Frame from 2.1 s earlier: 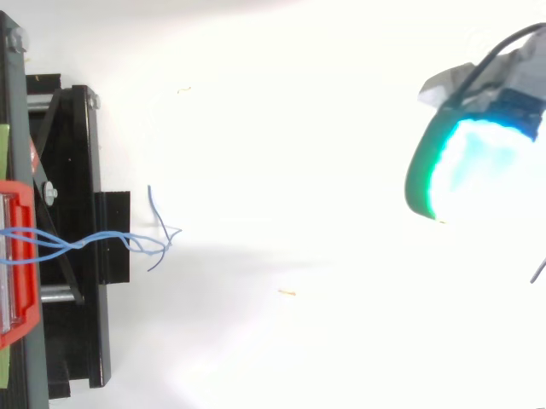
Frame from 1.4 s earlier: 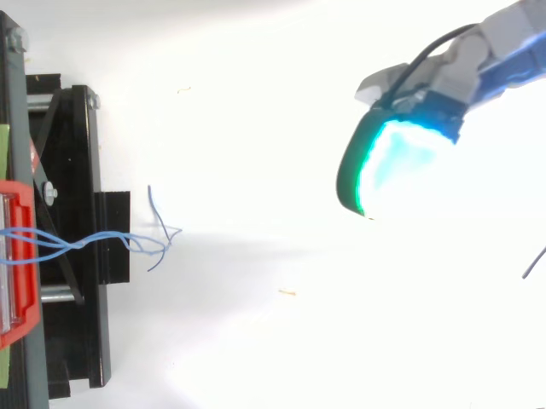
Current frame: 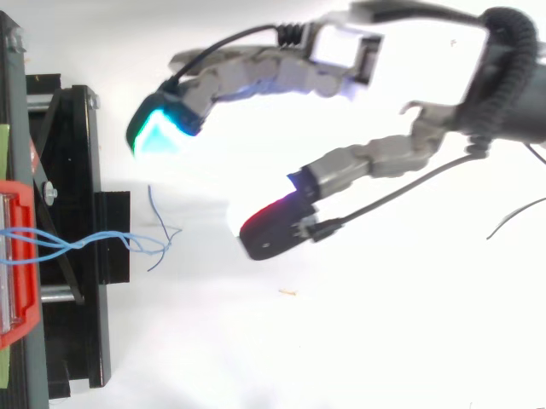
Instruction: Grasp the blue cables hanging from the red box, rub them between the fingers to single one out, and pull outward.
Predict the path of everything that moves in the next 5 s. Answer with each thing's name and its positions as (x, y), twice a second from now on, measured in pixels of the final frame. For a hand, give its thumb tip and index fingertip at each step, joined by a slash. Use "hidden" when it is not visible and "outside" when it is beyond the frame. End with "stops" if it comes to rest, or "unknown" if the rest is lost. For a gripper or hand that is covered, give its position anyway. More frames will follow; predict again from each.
blue cables: (92, 239) (92, 239) (90, 242) (85, 259) (83, 276) (84, 287) (88, 297) (97, 291) (90, 270) (90, 297) (90, 325)
five-fingered robot hand: (235, 237)/(152, 170) (196, 260)/(126, 206) (172, 283)/(109, 234) (155, 310)/(101, 265) (143, 333)/(99, 290) (138, 351)/(100, 308) (135, 365)/(103, 323) (136, 353)/(113, 315) (116, 310)/(97, 278) (113, 334)/(94, 313) (110, 357)/(91, 348)

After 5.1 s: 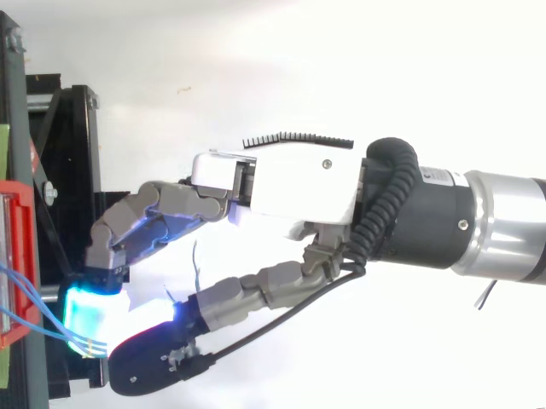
blue cables: (90, 331) (92, 340) (98, 343) (101, 339) (102, 334) (106, 325) (113, 308) (117, 310) stops
five-fingered robot hand: (109, 362)/(90, 355) (112, 374)/(87, 377) (121, 376)/(99, 388) (126, 379)/(109, 392) (126, 383)/(115, 393) (133, 371)/(125, 377) (154, 351)/(143, 346) (160, 354)/(149, 344) (163, 356)/(153, 344) (165, 356)/(156, 344) (166, 356)/(159, 343)

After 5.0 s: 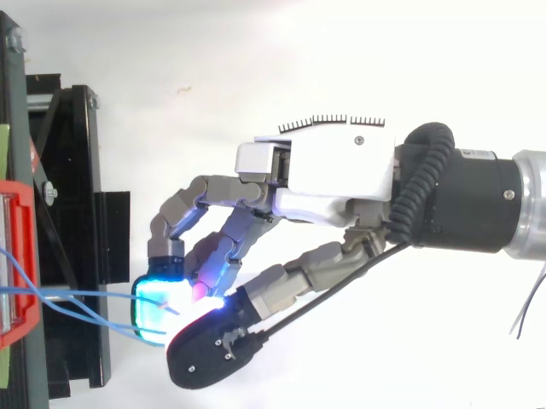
five-fingered robot hand: (166, 356)/(159, 343) (169, 360)/(158, 343) (172, 364)/(158, 343) (175, 368)/(158, 343) (169, 358)/(158, 342) (163, 348)/(158, 341) (158, 340)/(158, 340) (174, 352)/(162, 338) (173, 351)/(162, 335) (162, 339)/(161, 333) (157, 331)/(161, 331)

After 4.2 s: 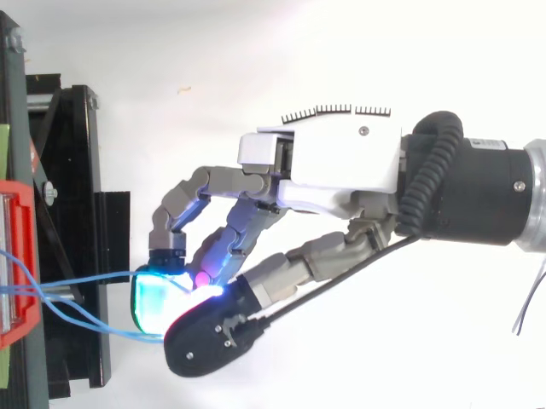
blue cables: (123, 305) (122, 304) (122, 303) (123, 297) (125, 290) (125, 290) (126, 287) (126, 281) (127, 278) (130, 274) (133, 269)
five-fingered robot hand: (165, 344)/(160, 334) (160, 336)/(161, 332) (155, 327)/(162, 330) (156, 320)/(166, 321) (163, 318)/(172, 310) (163, 317)/(172, 309) (164, 315)/(170, 304) (161, 302)/(177, 295) (161, 297)/(175, 290) (168, 296)/(175, 289) (175, 293)/(180, 287)

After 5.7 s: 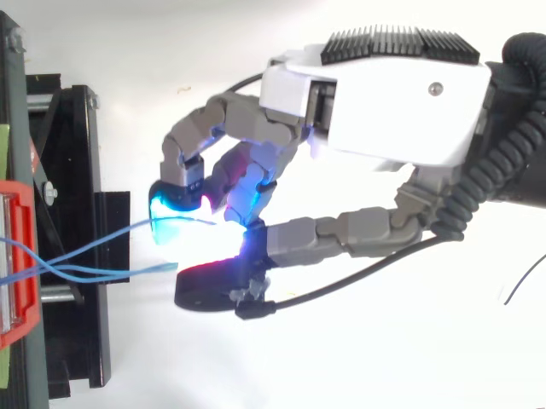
blue cables: (136, 254) (145, 210) (148, 182) (151, 155) (153, 146) (155, 141) (157, 170) (156, 172) (155, 182) (154, 191) (154, 201)
five-fingered robot hand: (177, 270)/(180, 262) (184, 213)/(188, 203) (192, 174)/(197, 163) (200, 136)/(206, 123) (206, 122)/(211, 109) (211, 115)/(215, 102) (209, 141)/(206, 124) (213, 138)/(206, 121) (208, 130)/(202, 122) (203, 123)/(199, 123) (198, 115)/(195, 124)

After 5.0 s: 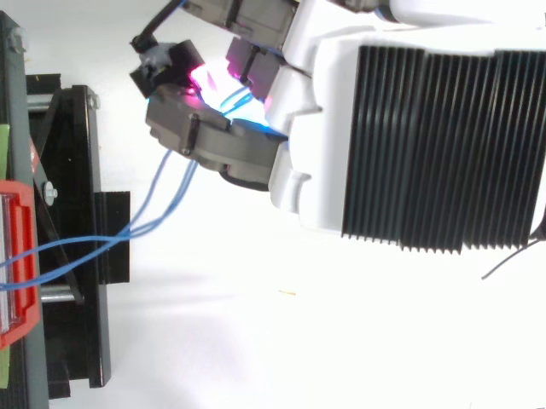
blue cables: (154, 201) (147, 214) (141, 227) (138, 231) (139, 229) (140, 226) (140, 222) (136, 223) (137, 222) (128, 243) (121, 258)
five-fingered robot hand: (198, 115)/(195, 124) (193, 126)/(186, 132) (188, 136)/(178, 140) (183, 138)/(172, 139) (180, 131)/(169, 132) (179, 117)/(165, 121) (179, 98)/(160, 107) (171, 107)/(149, 115) (169, 104)/(149, 115) (164, 142)/(144, 149) (160, 170)/(141, 175)

